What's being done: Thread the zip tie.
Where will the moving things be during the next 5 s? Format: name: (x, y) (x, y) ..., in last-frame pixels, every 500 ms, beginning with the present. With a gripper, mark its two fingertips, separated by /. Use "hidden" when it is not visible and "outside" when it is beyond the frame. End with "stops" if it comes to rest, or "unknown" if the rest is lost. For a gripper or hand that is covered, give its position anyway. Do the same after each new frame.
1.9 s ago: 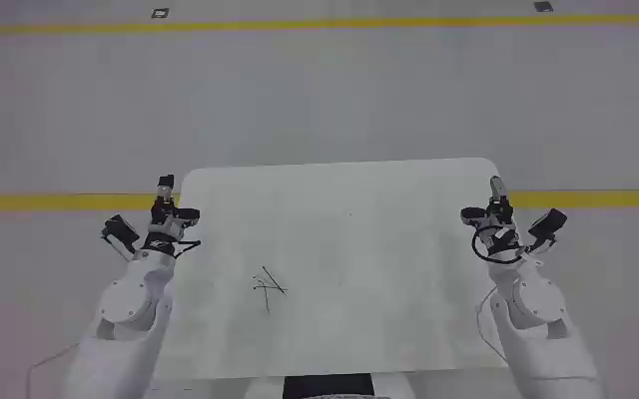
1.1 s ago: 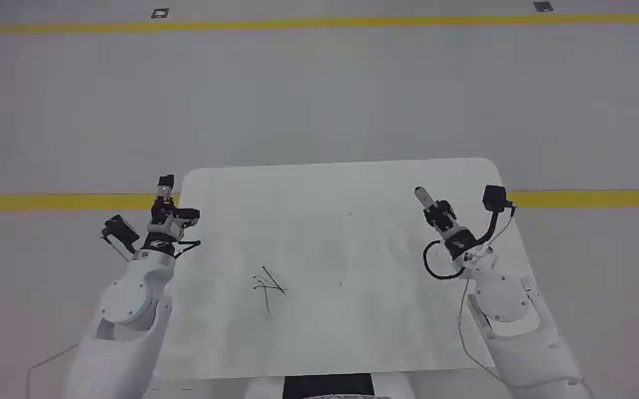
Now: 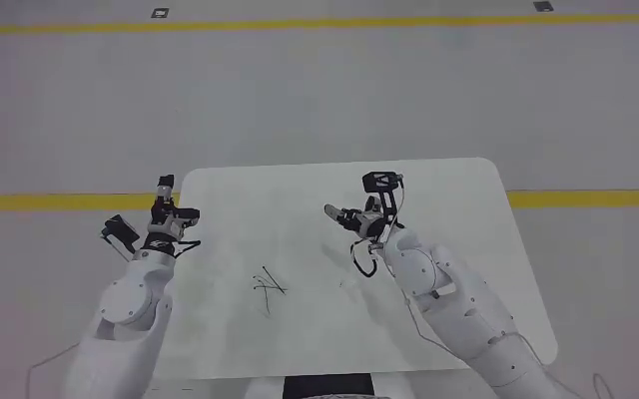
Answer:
robot's right gripper: (322, 208)/(368, 205) (297, 218)/(346, 197) (267, 257)/(307, 216) (264, 271)/(300, 225) (251, 296)/(283, 249) (248, 304)/(279, 254) (243, 310)/(274, 261) (241, 319)/(271, 268) (240, 326)/(271, 274) (239, 323)/(271, 272) (252, 300)/(264, 282)

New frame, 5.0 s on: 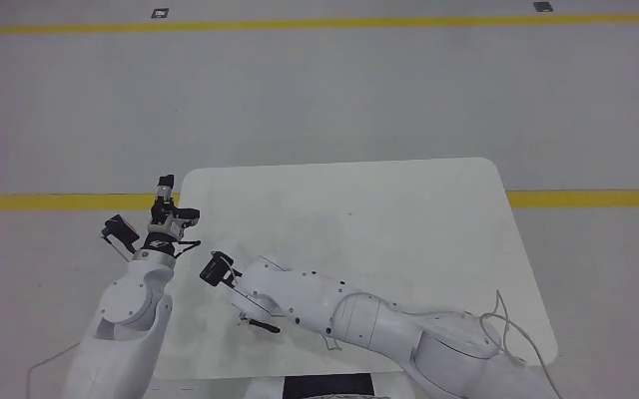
robot's right gripper: (252, 300)/(264, 282) (256, 292)/(263, 283) (260, 287)/(263, 283) (260, 285)/(267, 278) (262, 287)/(268, 280) (265, 284)/(265, 283) (260, 297)/(273, 282) (259, 301)/(270, 287) (261, 304)/(273, 290) (268, 295)/(268, 295) (265, 291)/(265, 291)

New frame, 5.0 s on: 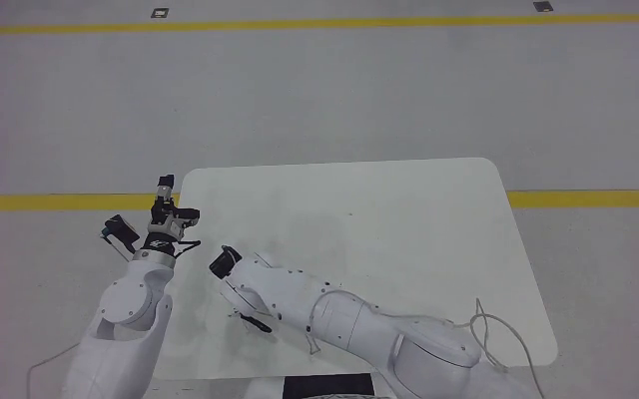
black zip tie: hidden hidden (266, 286) (251, 291) (256, 283) (261, 274) (265, 268) (267, 263) (268, 259) (267, 250) (269, 222)
robot's right gripper: (265, 291)/(265, 291) (264, 289)/(264, 289) (264, 291)/(264, 291) (249, 291)/(249, 290) (247, 291)/(248, 291) (254, 273)/(254, 273) (267, 267)/(267, 267) (272, 264)/(272, 264) (269, 260)/(269, 261) (265, 246)/(265, 246) (266, 221)/(266, 221)

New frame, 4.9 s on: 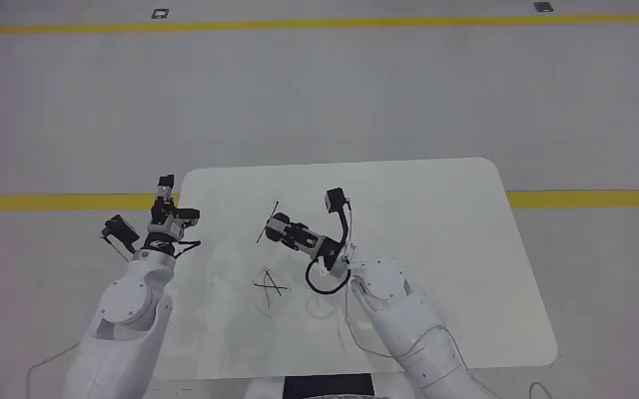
black zip tie: (269, 222) (271, 219) (280, 217) (281, 214) (281, 213) (280, 211) (282, 206) (286, 205) (287, 205) (275, 200) (271, 201)
robot's left gripper: (191, 211)/(167, 176) (191, 211)/(167, 176) (206, 215)/(195, 186) (220, 224)/(202, 189) (231, 241)/(206, 196) (255, 254)/(212, 205) (258, 262)/(217, 214) (245, 278)/(203, 227) (246, 292)/(207, 235) (255, 308)/(217, 247) (259, 309)/(222, 248)
robot's right gripper: (266, 221)/(266, 221) (267, 220)/(267, 220) (279, 215)/(279, 215) (279, 213)/(279, 213) (279, 211)/(279, 211) (278, 209)/(278, 209) (281, 204)/(281, 204) (286, 203)/(286, 203) (287, 203)/(287, 203) (275, 198)/(275, 198) (271, 199)/(271, 198)

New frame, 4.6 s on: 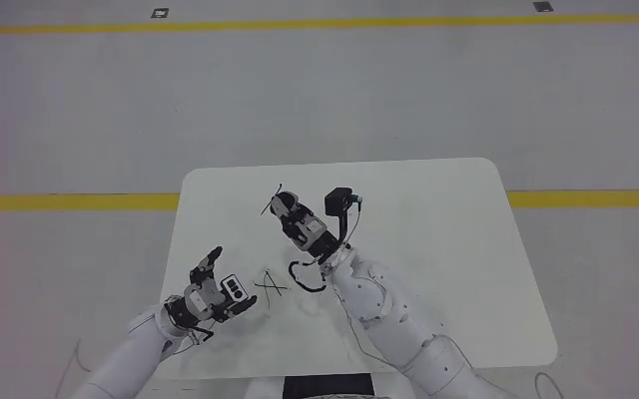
black zip tie: (272, 199) (271, 202) (270, 204) (269, 209) (268, 215) (270, 219) (276, 217) (282, 213) stops
robot's left gripper: (255, 308)/(217, 247) (262, 311)/(225, 250) (268, 309)/(227, 249) (274, 314)/(234, 253) (269, 307)/(226, 248) (269, 301)/(225, 245) (273, 302)/(228, 246) (273, 297)/(225, 240) (275, 296)/(227, 238) (278, 287)/(227, 234) (288, 283)/(231, 238)
robot's right gripper: (271, 197)/(271, 197) (268, 200)/(269, 200) (269, 203)/(269, 203) (273, 203)/(273, 203) (270, 213)/(270, 213) (270, 216)/(271, 215) (276, 216)/(276, 216) (280, 214)/(281, 213) (285, 209)/(286, 208) (284, 211)/(284, 210) (279, 215)/(279, 215)

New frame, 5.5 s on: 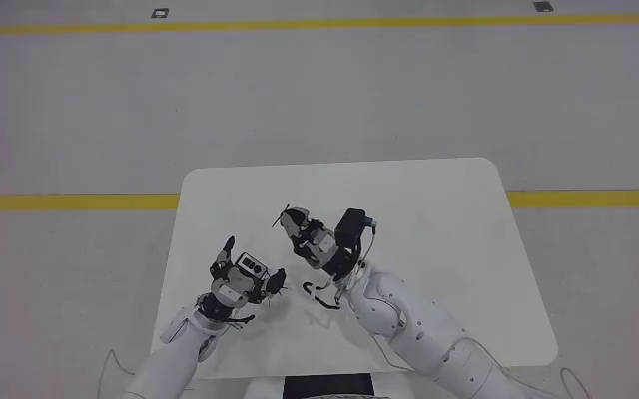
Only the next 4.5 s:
black zip tie: (281, 215) (279, 218) (276, 222) (271, 229) (265, 236) (261, 240) (259, 244) (256, 247) stops
robot's left gripper: (288, 280)/(229, 238) (287, 279)/(231, 234) (273, 283)/(222, 231) (274, 279)/(233, 235) (272, 274)/(240, 239) (270, 273)/(242, 243) (268, 271)/(243, 243) (267, 268)/(248, 246) (265, 266)/(251, 250) (258, 258)/(257, 258)
robot's right gripper: (280, 214)/(281, 213) (281, 214)/(281, 214) (276, 220)/(276, 219) (271, 225)/(271, 224) (265, 233)/(265, 232) (261, 238)/(261, 238) (259, 241)/(259, 240) (255, 246)/(256, 245) stops

